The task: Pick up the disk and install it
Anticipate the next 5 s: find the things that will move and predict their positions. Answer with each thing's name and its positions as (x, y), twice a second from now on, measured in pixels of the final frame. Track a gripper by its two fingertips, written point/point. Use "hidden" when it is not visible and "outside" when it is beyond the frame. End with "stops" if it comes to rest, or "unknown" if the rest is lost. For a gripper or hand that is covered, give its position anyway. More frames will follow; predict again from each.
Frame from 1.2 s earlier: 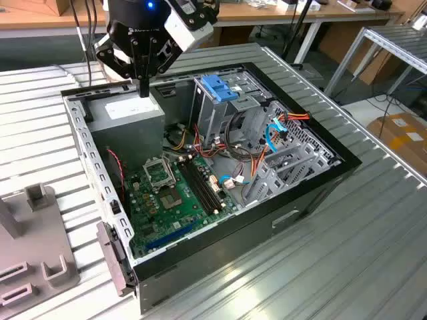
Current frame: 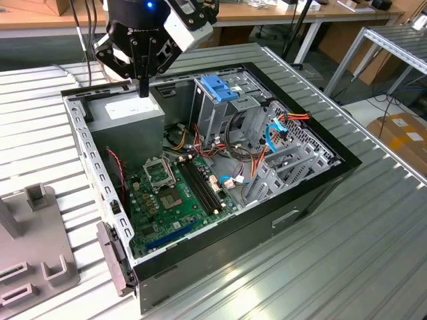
gripper: (145, 97)/(145, 97) (143, 97)/(143, 97) (140, 98)/(139, 98) (136, 99)/(135, 99) (135, 99)/(135, 99) (133, 99)/(133, 100) (130, 100)/(129, 100) (128, 101)/(127, 101) stops

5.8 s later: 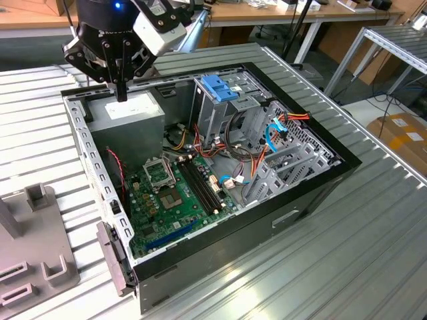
gripper: (125, 101)/(125, 101) (121, 102)/(120, 102) (114, 104)/(114, 104) (110, 105)/(110, 105) (105, 106)/(105, 106) (98, 107)/(98, 108) (90, 109)/(89, 109) (77, 112)/(76, 112) (65, 115)/(64, 115) (64, 115)/(64, 115) (60, 116)/(59, 116)

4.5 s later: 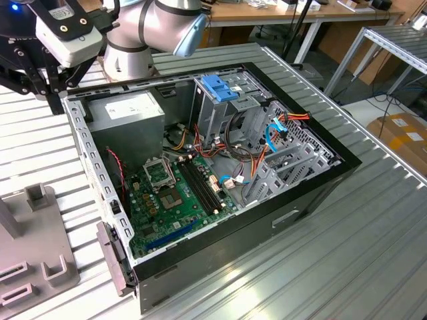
gripper: (64, 115)/(64, 115) (60, 116)/(59, 116) (53, 118)/(52, 118) (43, 120)/(43, 120) (39, 121)/(39, 121) (39, 121)/(38, 121) (35, 122)/(35, 122) (30, 123)/(30, 123) (25, 124)/(25, 124) stops

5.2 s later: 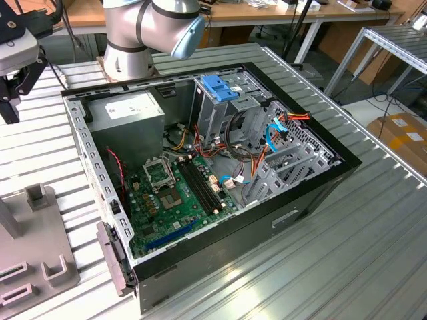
gripper: (21, 125)/(21, 125) (20, 125)/(19, 125) (18, 126)/(18, 126) (15, 126)/(15, 127) (13, 127)/(12, 127) (9, 128)/(8, 128) (5, 129)/(4, 129) (4, 129)/(3, 129) (2, 129)/(1, 130) outside outside

